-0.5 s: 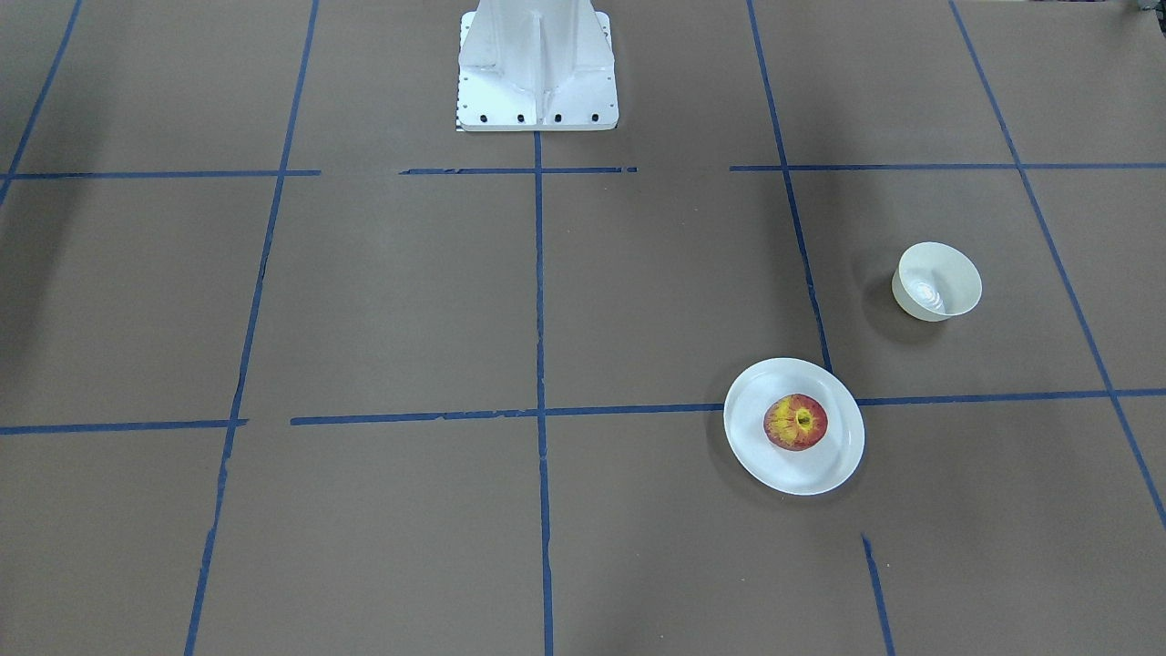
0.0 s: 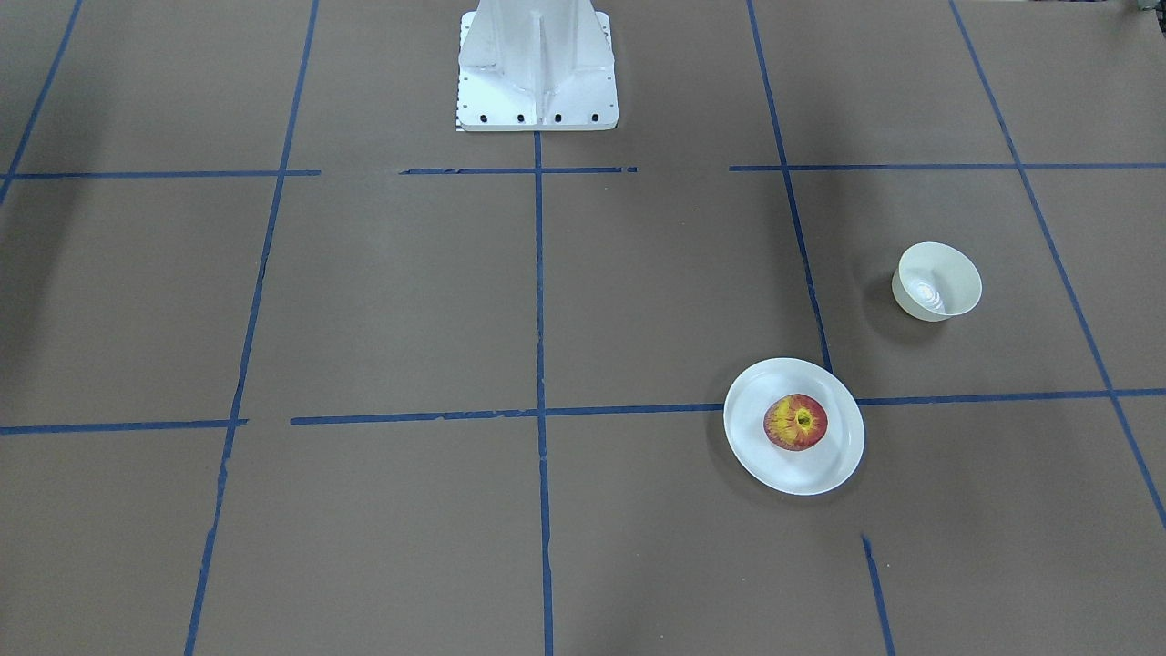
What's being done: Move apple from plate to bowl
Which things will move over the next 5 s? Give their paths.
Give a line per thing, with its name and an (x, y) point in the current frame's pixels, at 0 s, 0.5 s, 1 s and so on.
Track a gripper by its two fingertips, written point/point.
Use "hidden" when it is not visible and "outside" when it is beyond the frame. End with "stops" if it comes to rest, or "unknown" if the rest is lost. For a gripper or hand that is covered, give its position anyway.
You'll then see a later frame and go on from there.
red-yellow apple: (794, 421) (794, 421) (794, 421) (794, 421) (794, 421) (794, 421) (795, 421) (809, 427) (822, 433) (927, 360) (1006, 298)
robot's left gripper: outside outside (1098, 342)/(1021, 332) (896, 380)/(826, 382) (844, 397)/(778, 405) (827, 403)/(764, 412) (821, 411)/(760, 420) (815, 417)/(762, 425) (831, 426)/(784, 434) (928, 380)/(875, 384) (1049, 277)/(993, 278)

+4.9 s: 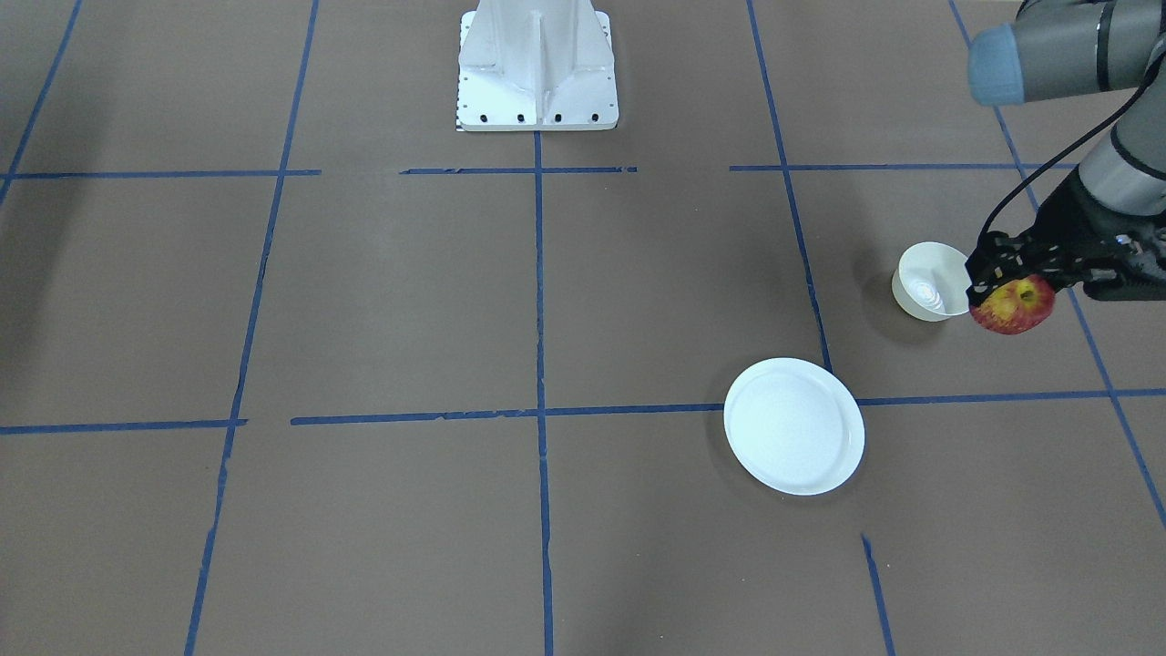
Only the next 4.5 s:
red-yellow apple: (1011, 301) (992, 293) (972, 285) (953, 277) (944, 282) (936, 286) stops
robot's left gripper: (1030, 300)/(973, 301) (1059, 258)/(1009, 261) (1001, 278)/(959, 282) (963, 277)/(924, 281) (958, 273)/(914, 277) (965, 266)/(912, 268) (1091, 270)/(1024, 262) outside outside outside

